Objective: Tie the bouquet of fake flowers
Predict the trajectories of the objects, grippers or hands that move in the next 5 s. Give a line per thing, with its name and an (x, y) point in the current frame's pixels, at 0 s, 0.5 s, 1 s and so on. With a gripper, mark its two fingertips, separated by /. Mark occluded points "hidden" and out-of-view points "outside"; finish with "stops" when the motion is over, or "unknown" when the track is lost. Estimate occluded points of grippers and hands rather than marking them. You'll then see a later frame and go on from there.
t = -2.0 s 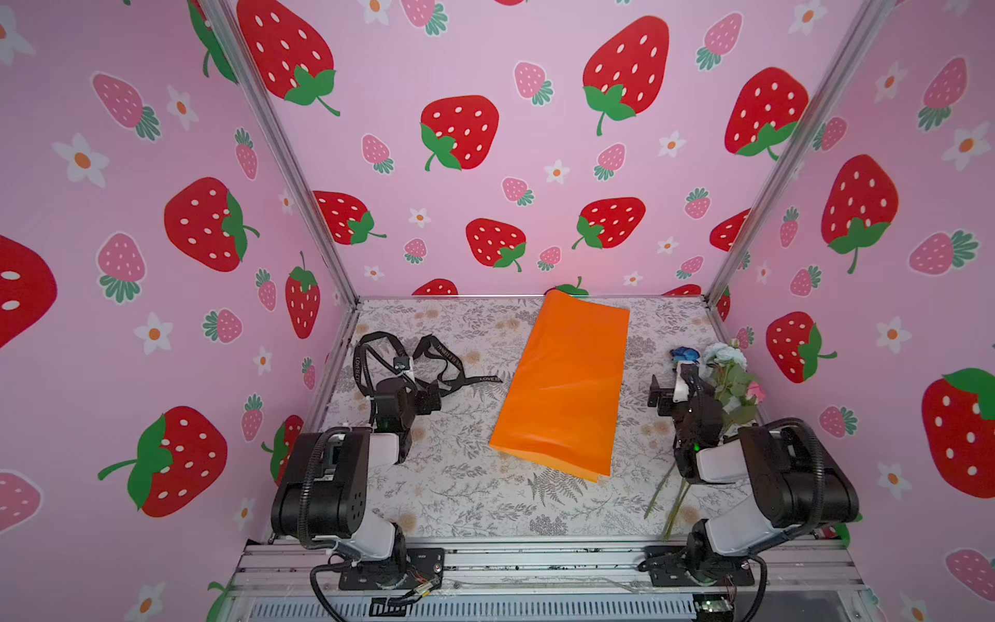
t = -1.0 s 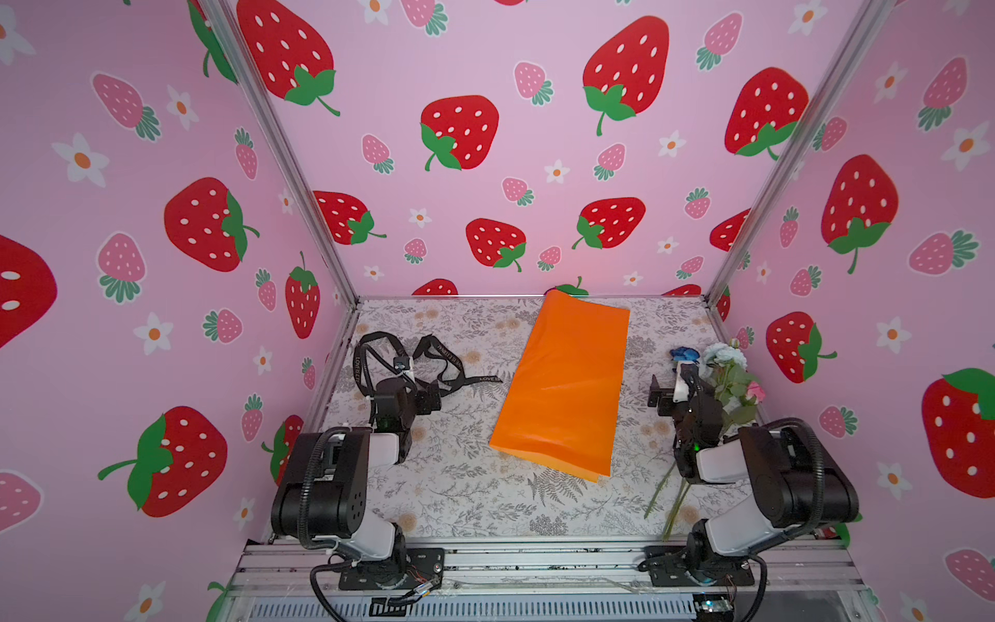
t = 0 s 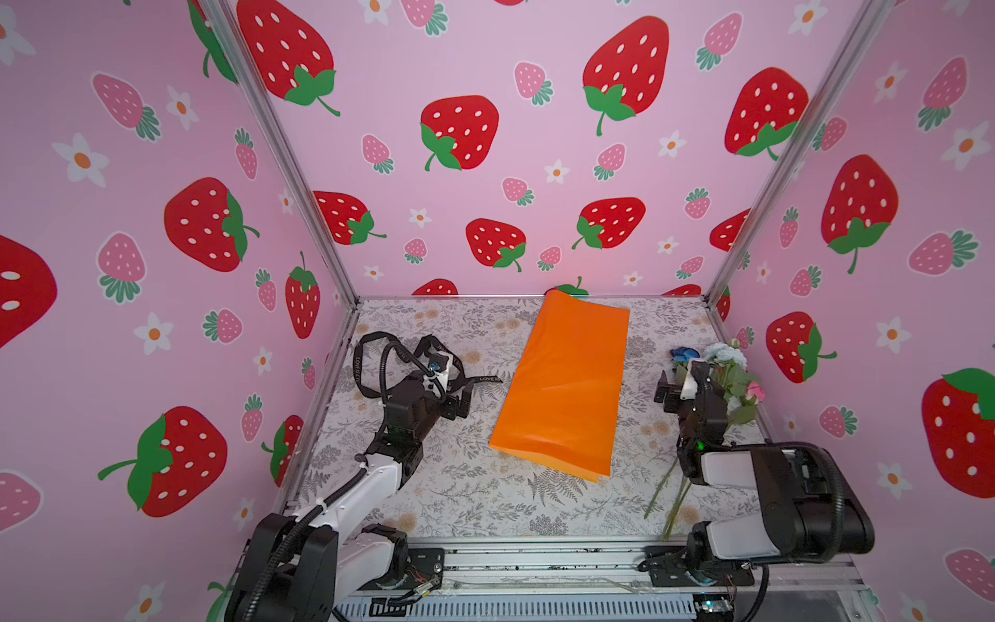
orange wrapping paper: (566, 387) (566, 387) (566, 387) (566, 387) (567, 386) (577, 389) (580, 398) (574, 403) (558, 398) (545, 392) (548, 386)
robot's left gripper: (436, 368)/(472, 381) (514, 409)/(536, 445) (538, 436)/(549, 474) (542, 437)/(548, 461) (552, 438)/(552, 438) (569, 424)/(569, 424) (566, 419)/(566, 419) (541, 411)/(541, 411) (485, 399)/(485, 399) (457, 391)/(457, 391) (452, 378)/(452, 378)
robot's right gripper: (664, 372)/(704, 378) (689, 368)/(728, 386) (698, 381)/(736, 403) (697, 384)/(735, 407) (691, 384)/(729, 405) (679, 384)/(716, 403) (643, 399)/(666, 407) (601, 411)/(614, 413) (595, 414)/(607, 416) (585, 433)/(595, 435) (605, 451)/(615, 455)

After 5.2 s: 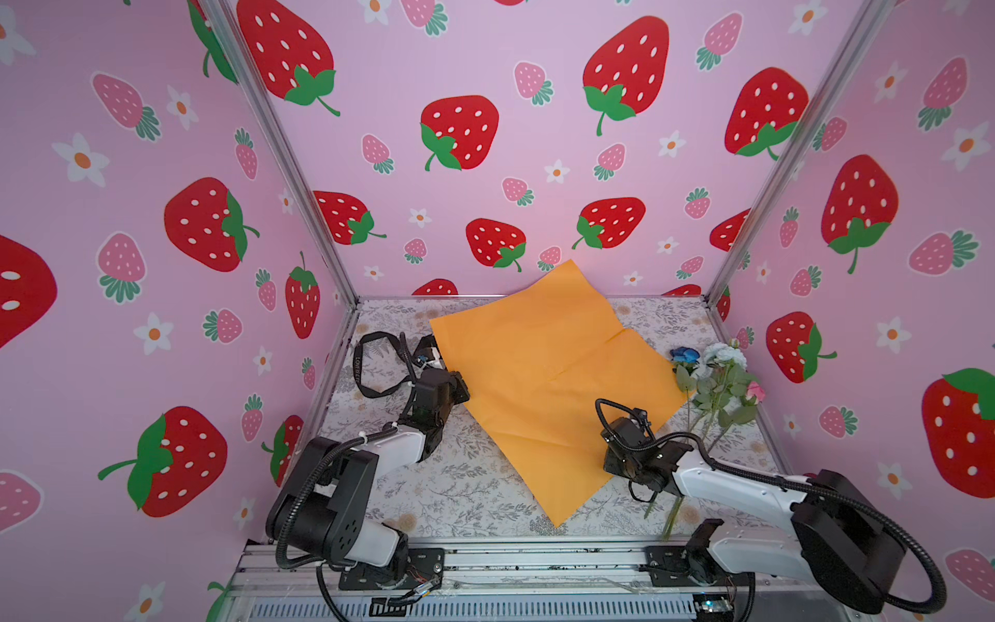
orange wrapping paper: (554, 383) (555, 393) (556, 397) (556, 400) (555, 405) stops
black ribbon: (414, 367) (414, 367) (414, 367) (411, 367) (407, 367) (402, 366) (398, 365) (392, 366) stops
robot's left gripper: (454, 374)/(454, 374) (455, 387)/(455, 387) (460, 385)/(460, 385) (444, 388)/(454, 385) (419, 364)/(442, 355) (423, 350)/(448, 340) (427, 351)/(447, 344) (400, 359)/(407, 358) (388, 364)/(410, 357) (405, 369)/(435, 355) (421, 375)/(446, 359)
robot's right gripper: (610, 457)/(621, 461) (604, 432)/(625, 438) (602, 398)/(628, 399) (606, 405)/(631, 408) (606, 415)/(631, 422) (605, 415)/(631, 422) (606, 415)/(631, 422) (653, 398)/(680, 412) (700, 417)/(719, 430) (684, 421)/(695, 426) (686, 421)/(690, 423)

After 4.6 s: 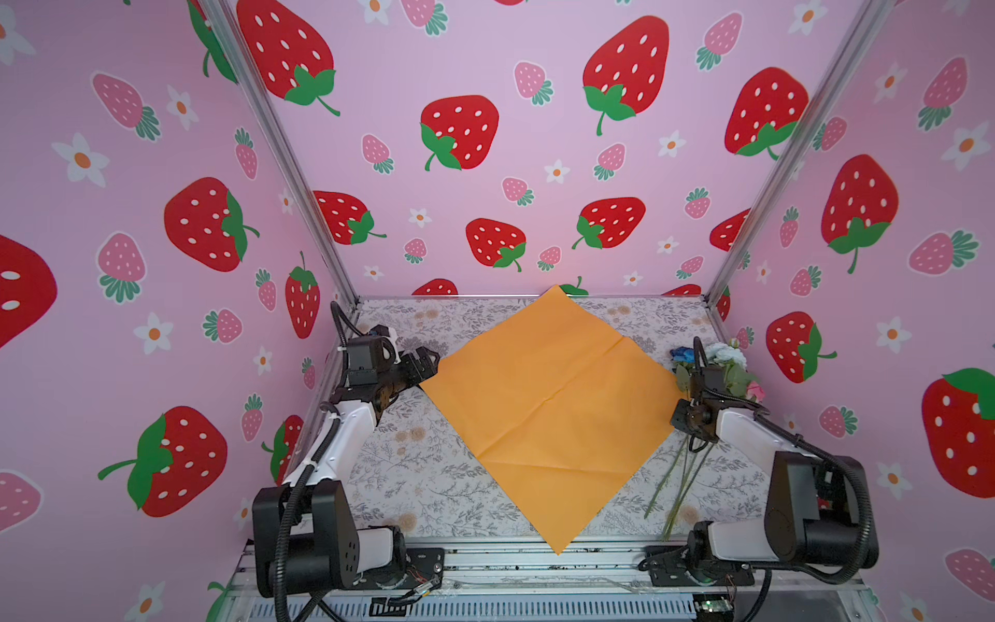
blue fake rose: (686, 428) (687, 426) (680, 420) (637, 395) (595, 370) (563, 355) (549, 357) stops
robot's left gripper: (409, 371)/(437, 356) (422, 374)/(446, 359) (422, 375)/(445, 358) (416, 388)/(439, 369) (418, 400)/(441, 379) (422, 408)/(445, 387) (424, 410)/(447, 389) (424, 409)/(447, 389) (423, 408)/(446, 389) (423, 411)/(447, 392) (427, 417)/(452, 398)
robot's right gripper: (684, 420)/(694, 426) (688, 422)/(689, 422) (695, 410)/(695, 410) (649, 371)/(649, 371) (585, 349)/(586, 349) (558, 340)/(558, 341) (543, 344)/(546, 345) (546, 342)/(554, 344) (611, 365)/(622, 368) (682, 390)/(719, 412) (691, 412)/(718, 429)

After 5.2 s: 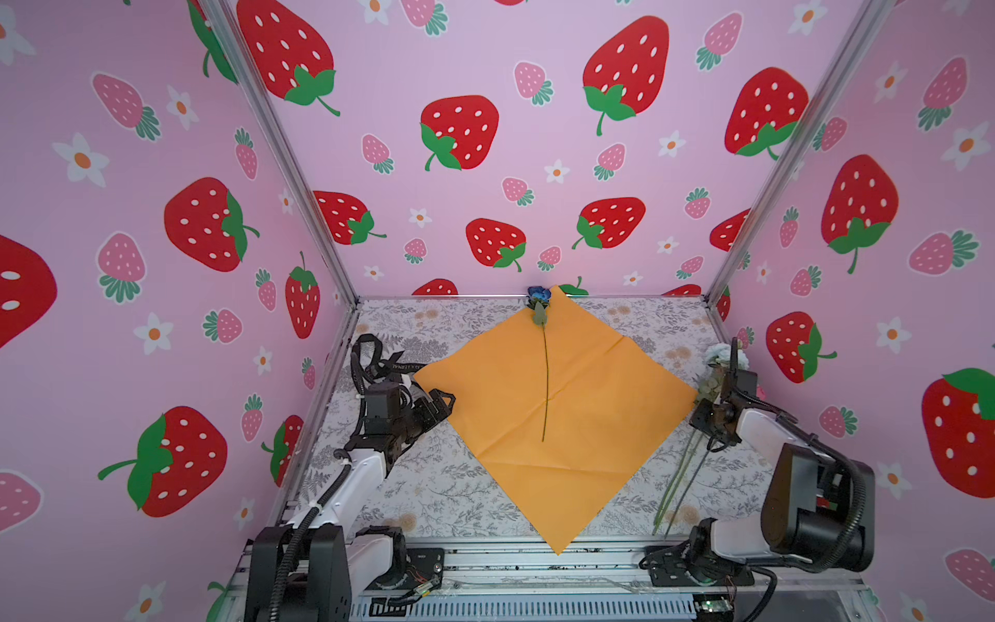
white fake flower: (703, 426) (701, 425) (700, 421) (698, 404) (695, 387) (693, 370) (609, 351) (567, 342) (560, 351) stops
robot's right gripper: (696, 418)/(712, 429) (696, 416)/(706, 423) (701, 418)/(708, 423) (700, 425)/(704, 428) (712, 418)/(713, 418) (690, 374)/(691, 374) (603, 351)/(603, 351) (566, 343)/(567, 343) (557, 352)/(557, 352) (553, 351)/(561, 354) (565, 342)/(594, 352)

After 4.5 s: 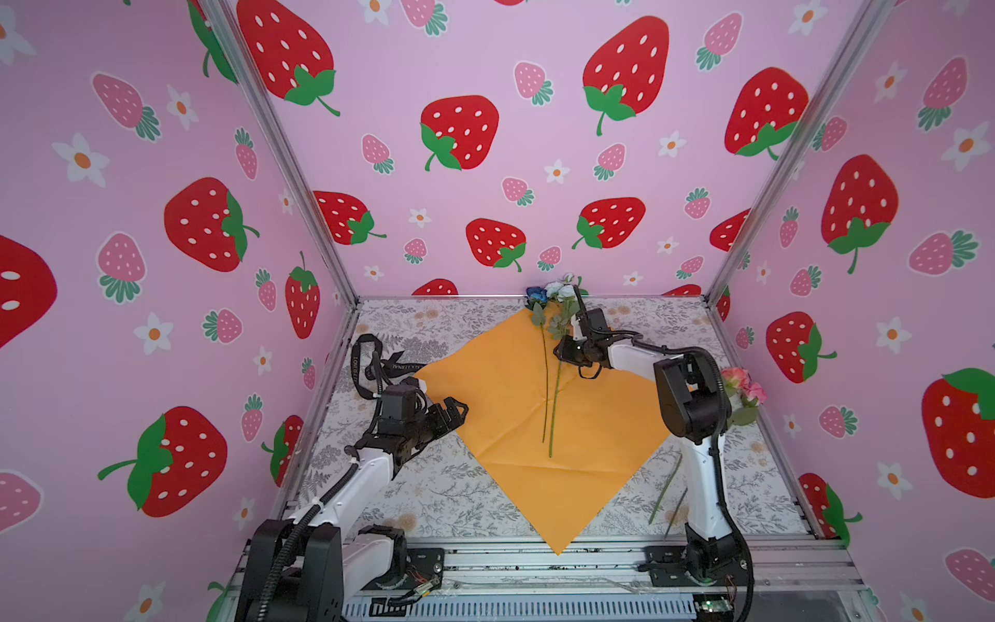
peach-pink fake rose: (695, 434) (695, 434) (695, 434) (695, 434) (695, 434) (695, 434) (695, 432) (696, 428) (696, 425) (636, 380) (579, 348)
robot's right gripper: (553, 351)/(561, 354) (565, 342)/(594, 352) (648, 364)/(684, 382) (705, 396)/(740, 425) (707, 426)/(729, 446) (703, 420)/(721, 436) (684, 415)/(699, 426) (683, 423)/(692, 430) (693, 417)/(694, 417) (652, 365)/(653, 366) (570, 339)/(571, 340)

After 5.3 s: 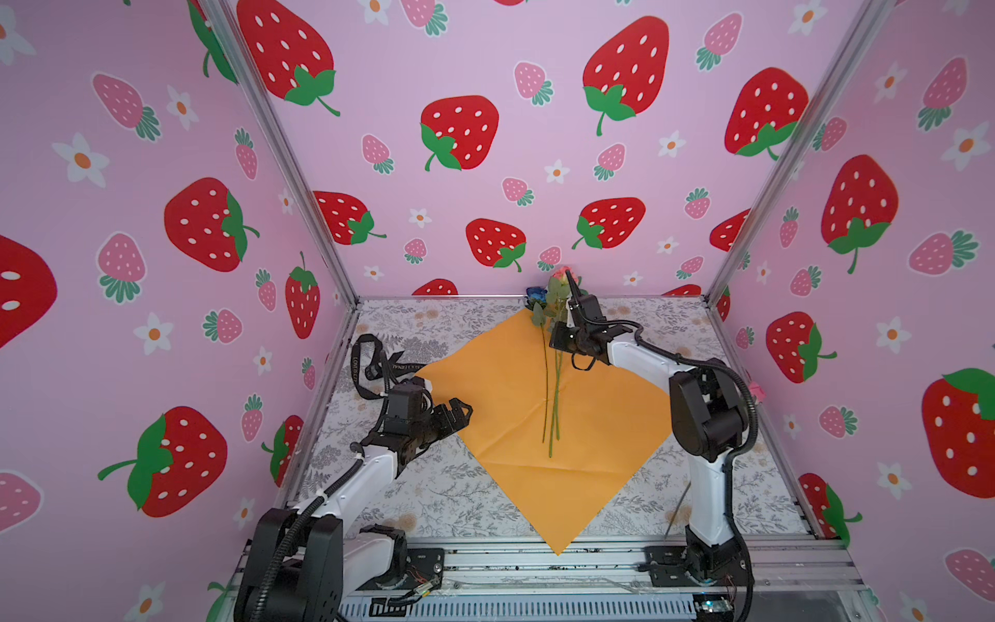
small pink fake rose: (715, 449) (715, 449) (715, 449) (715, 449) (715, 449) (715, 449) (715, 449) (715, 449) (714, 448) (705, 444) (700, 435)
robot's right gripper: (552, 336)/(553, 336) (548, 346)/(549, 346) (546, 350)/(550, 351) (548, 345)/(559, 348) (611, 360)/(624, 365) (689, 394)/(715, 414) (712, 409)/(744, 438) (714, 409)/(739, 434) (717, 406)/(734, 423) (722, 410)/(725, 413) (721, 407)/(721, 408)

